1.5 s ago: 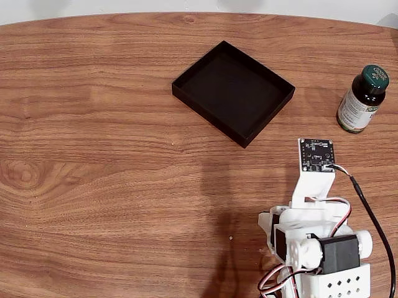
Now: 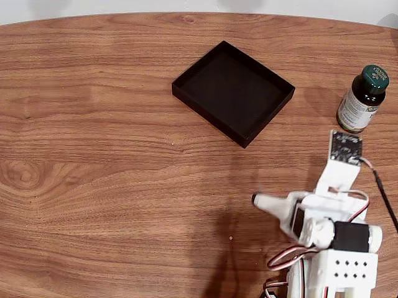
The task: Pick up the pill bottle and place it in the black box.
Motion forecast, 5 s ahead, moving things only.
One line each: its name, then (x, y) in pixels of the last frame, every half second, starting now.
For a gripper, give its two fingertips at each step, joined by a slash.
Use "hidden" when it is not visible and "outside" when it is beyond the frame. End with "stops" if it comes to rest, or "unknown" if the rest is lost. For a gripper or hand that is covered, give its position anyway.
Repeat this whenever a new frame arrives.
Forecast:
gripper: (372, 48)/(317, 45) outside/(362, 16) outside outside/(395, 14) outside/(385, 18) outside/(386, 14) outside/(381, 13) outside/(379, 12) outside/(379, 11) outside/(384, 10) outside/(396, 14)

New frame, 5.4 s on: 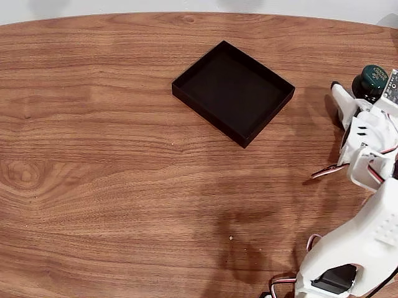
green-capped pill bottle: (362, 100) (360, 99) (344, 98) (329, 97) (313, 97) (278, 93) (243, 90) (233, 84) (228, 76) (224, 71) (223, 68)
gripper: outside/(391, 11) outside/(390, 10) outside outside/(394, 14) (393, 26)/(354, 12) (356, 10)/(307, 1) (315, 2)/(267, 0) outside outside outside outside

